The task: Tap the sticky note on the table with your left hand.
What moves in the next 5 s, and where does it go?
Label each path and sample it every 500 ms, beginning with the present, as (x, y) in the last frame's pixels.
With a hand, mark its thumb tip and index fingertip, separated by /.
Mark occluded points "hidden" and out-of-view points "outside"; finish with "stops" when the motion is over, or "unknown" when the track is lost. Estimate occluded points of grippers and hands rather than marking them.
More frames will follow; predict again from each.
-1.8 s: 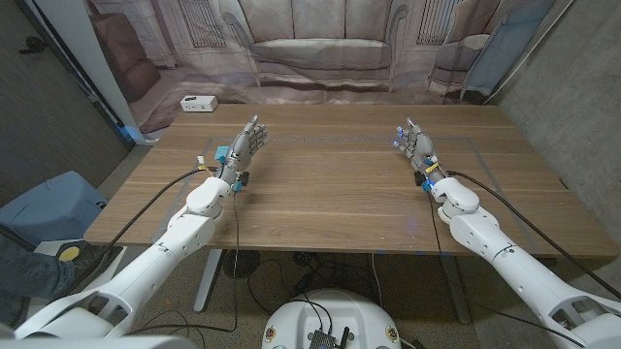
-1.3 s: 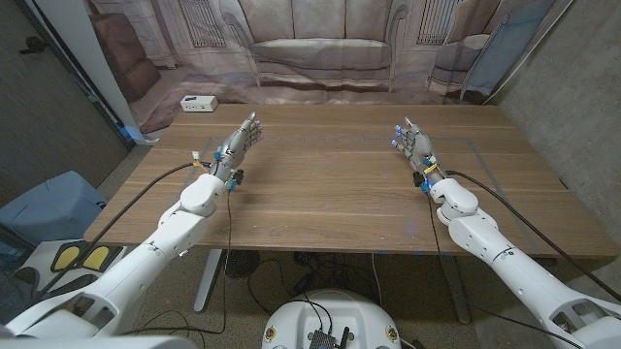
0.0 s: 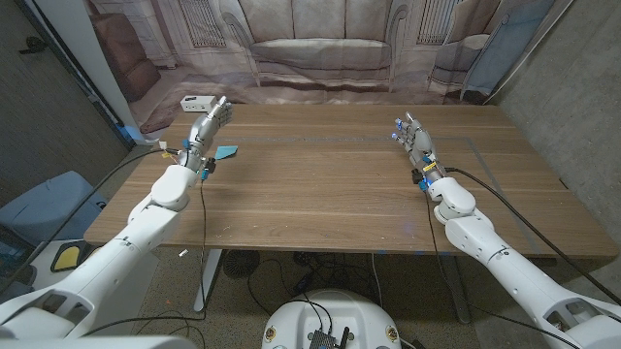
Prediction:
left hand: (225, 97)/(230, 104) (213, 93)/(218, 100) (212, 95)/(214, 99) (219, 100)/(206, 101) (222, 103)/(200, 100) (224, 106)/(196, 101) (225, 109)/(193, 101) (228, 113)/(193, 101) (233, 118)/(196, 103) (239, 123)/(203, 105) (244, 127)/(211, 110)
right hand: (407, 112)/(397, 120) (406, 114)/(396, 121) (405, 116)/(396, 124) (406, 119)/(398, 127) (407, 120)/(399, 129) (407, 123)/(399, 131) (407, 126)/(399, 134) (407, 128)/(399, 136) (409, 130)/(400, 137) stops

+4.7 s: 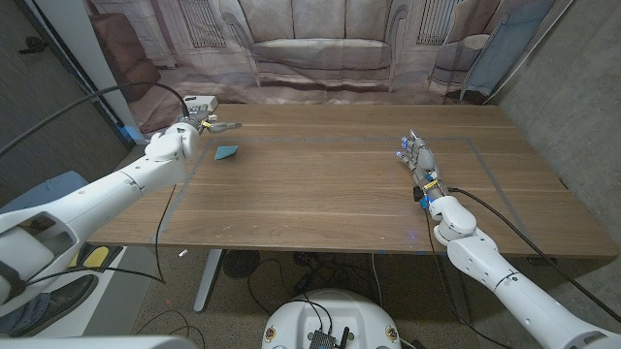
left hand: (242, 125)/(207, 106) (245, 129)/(213, 112) (248, 137)/(217, 115) (252, 143)/(221, 121) (255, 147)/(226, 126) (257, 150)/(228, 129) (258, 152)/(229, 131) (260, 154)/(231, 134) (261, 155)/(231, 136) (260, 156)/(229, 138) (257, 155)/(227, 138)

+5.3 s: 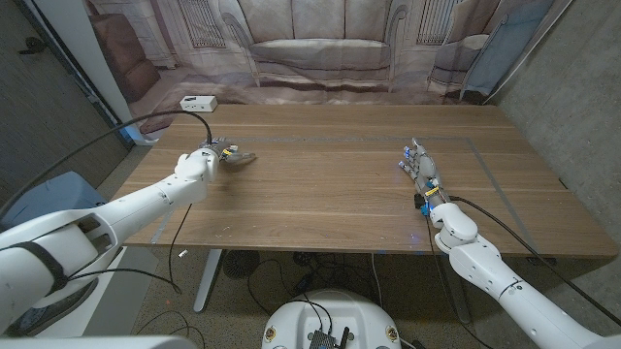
left hand: (255, 155)/(225, 139) (254, 155)/(224, 139) (253, 154)/(222, 139) (249, 154)/(219, 139) (246, 155)/(215, 139) (242, 155)/(212, 140) (240, 156)/(211, 141) (238, 156)/(210, 141) (237, 157)/(209, 142) (235, 157)/(203, 142) (234, 158)/(202, 143)

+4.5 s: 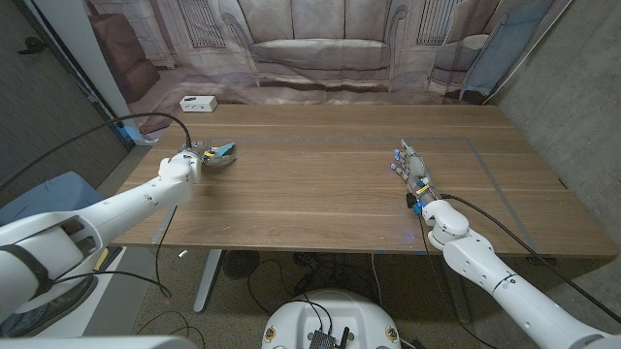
left hand: (235, 157)/(203, 142) (234, 158)/(202, 143) (233, 160)/(200, 145) (231, 161)/(199, 147) (229, 161)/(199, 146) (228, 157)/(200, 142) (227, 154)/(202, 139) (226, 149)/(201, 133) (225, 142)/(200, 125) (225, 135)/(198, 119) (232, 129)/(205, 115)

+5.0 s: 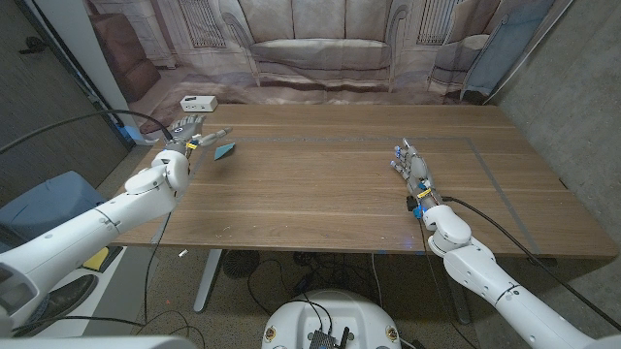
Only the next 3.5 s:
left hand: (232, 129)/(205, 115) (240, 128)/(213, 117) (249, 126)/(225, 119) (254, 122)/(233, 118) (258, 118)/(243, 118) (263, 116)/(254, 118) (266, 113)/(264, 118) (269, 111)/(274, 117)
right hand: (405, 139)/(396, 148) (406, 138)/(397, 147) (408, 135)/(398, 143) (408, 131)/(398, 139) stops

